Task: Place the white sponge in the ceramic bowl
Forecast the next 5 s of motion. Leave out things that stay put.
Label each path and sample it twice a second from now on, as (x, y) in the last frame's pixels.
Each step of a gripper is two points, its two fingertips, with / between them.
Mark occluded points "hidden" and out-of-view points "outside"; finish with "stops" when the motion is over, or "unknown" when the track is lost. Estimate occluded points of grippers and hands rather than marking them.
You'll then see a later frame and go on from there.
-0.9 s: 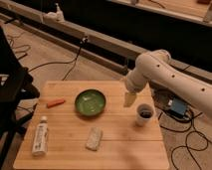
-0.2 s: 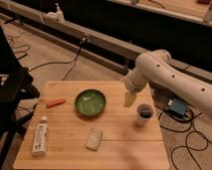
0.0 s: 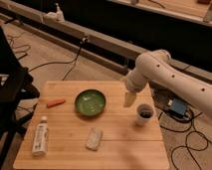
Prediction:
robot's right gripper: (126, 106)/(122, 84) (126, 106)/(122, 84) (126, 106)/(121, 84) (119, 117)/(104, 97) (117, 127)/(98, 110) (113, 129)/(93, 114) (100, 139)/(81, 124) (98, 144)/(79, 129) (101, 144)/(82, 130) (104, 146)/(87, 131) (97, 142)/(91, 137)

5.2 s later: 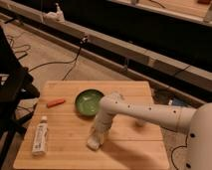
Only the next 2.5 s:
white sponge: (96, 139) (104, 126) (108, 107) (100, 103) (93, 98) (88, 96)
robot's right gripper: (97, 138)/(95, 136) (105, 125)/(104, 124) (109, 108)/(109, 106) (99, 101)/(96, 95) (92, 104)/(85, 90) (92, 104)/(84, 90)

